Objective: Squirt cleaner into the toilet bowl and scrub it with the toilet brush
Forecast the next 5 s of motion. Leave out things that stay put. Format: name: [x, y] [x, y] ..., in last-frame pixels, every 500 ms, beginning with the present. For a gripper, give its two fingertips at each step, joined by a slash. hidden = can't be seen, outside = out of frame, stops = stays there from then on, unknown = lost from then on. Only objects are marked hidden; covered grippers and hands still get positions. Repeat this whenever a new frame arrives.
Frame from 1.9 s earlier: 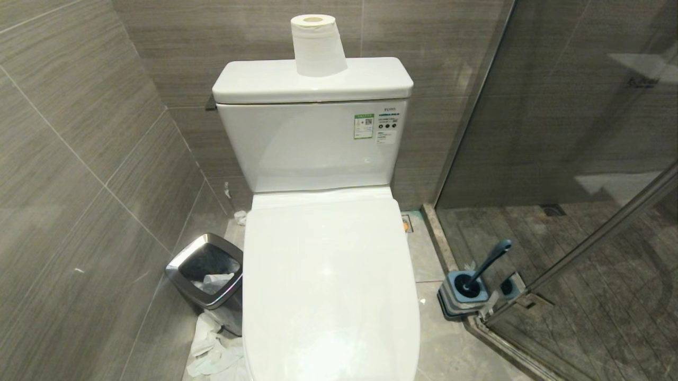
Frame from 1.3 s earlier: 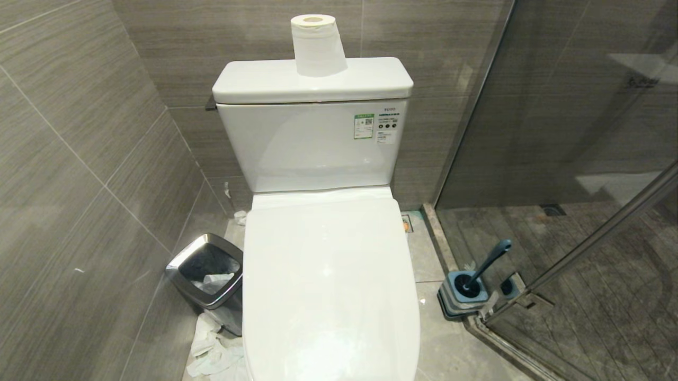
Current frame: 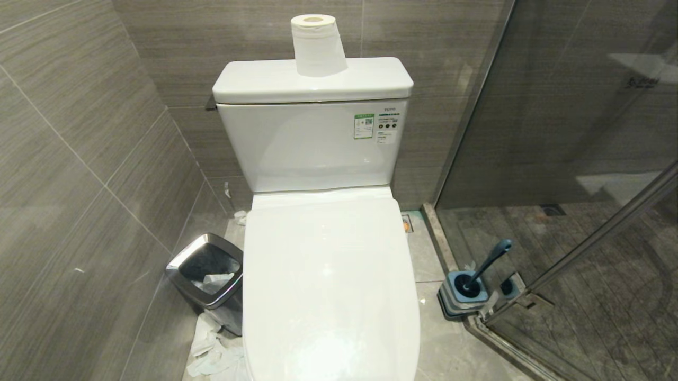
robot's left gripper: outside outside [12, 230]/[14, 230] [70, 232]/[71, 232] [103, 241]/[103, 241] [150, 269]/[150, 269] [188, 284]/[188, 283] [215, 235]/[216, 234] [211, 245]/[211, 244] [204, 260]/[204, 260] [204, 286]/[204, 285]

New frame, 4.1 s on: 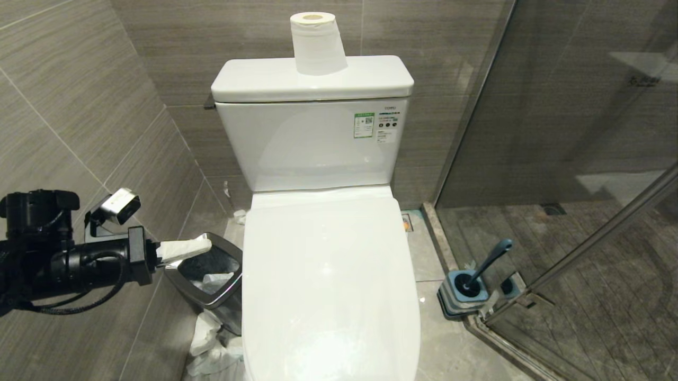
robot's left gripper: [208, 247]/[209, 247] [205, 270]/[205, 270] [204, 290]/[204, 289] [205, 304]/[207, 298] [208, 311]/[210, 303] [211, 318]/[214, 309] [205, 319]/[208, 308] [202, 323]/[205, 310] [208, 325]/[210, 314] [205, 322]/[207, 311] [207, 328]/[209, 317]

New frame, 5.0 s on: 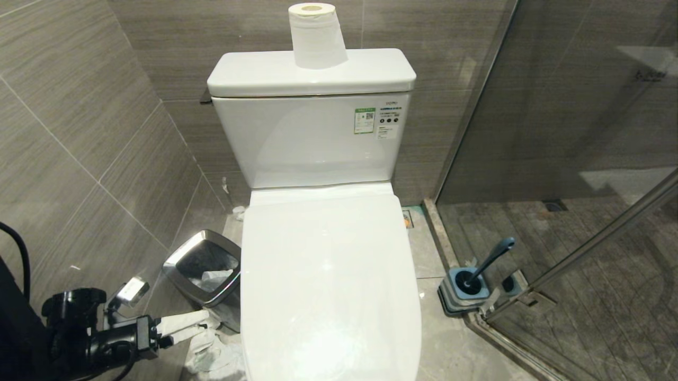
robot's left gripper: [207, 328]/[209, 317] [224, 340]/[227, 331] [234, 346]/[237, 338] [238, 348]/[241, 341] [244, 348]/[249, 343] [246, 348]/[253, 346] [252, 350]/[261, 353] [257, 355]/[262, 356] [259, 352]/[258, 352] [258, 343]/[253, 339] [261, 320]/[253, 316]

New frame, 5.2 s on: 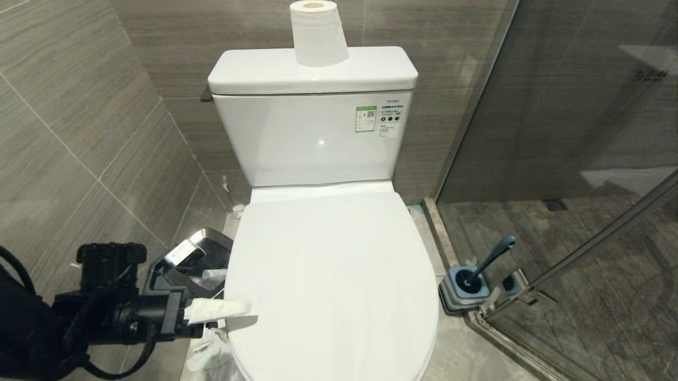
white toilet lid: [332, 296] [329, 282] [327, 266] [325, 241] [321, 204] [318, 167] [316, 133] [315, 120] [314, 107] [314, 97] [314, 96]
white toilet seat: [332, 304] [330, 291] [329, 277] [327, 254] [323, 216] [320, 177] [317, 141] [316, 128] [315, 114] [315, 103] [315, 101]
robot's left gripper: [261, 313]/[252, 307] [258, 305]/[245, 303] [251, 294]/[231, 287] [249, 265]/[232, 258] [249, 213]/[234, 188] [244, 179]/[234, 144] [240, 150]/[234, 110] [238, 140]/[235, 99] [240, 117]/[244, 79] [247, 107]/[257, 79] [256, 118]/[268, 96]

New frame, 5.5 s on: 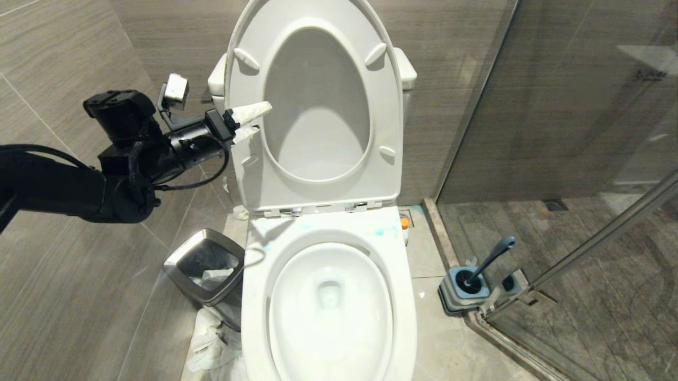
robot's left gripper: [259, 127]/[273, 106] [253, 135]/[267, 108] [233, 148]/[234, 85] [209, 219]/[224, 144] [140, 200]/[186, 179] [95, 180]/[129, 163] [77, 132]/[78, 132] [5, 90]/[7, 90] outside outside outside

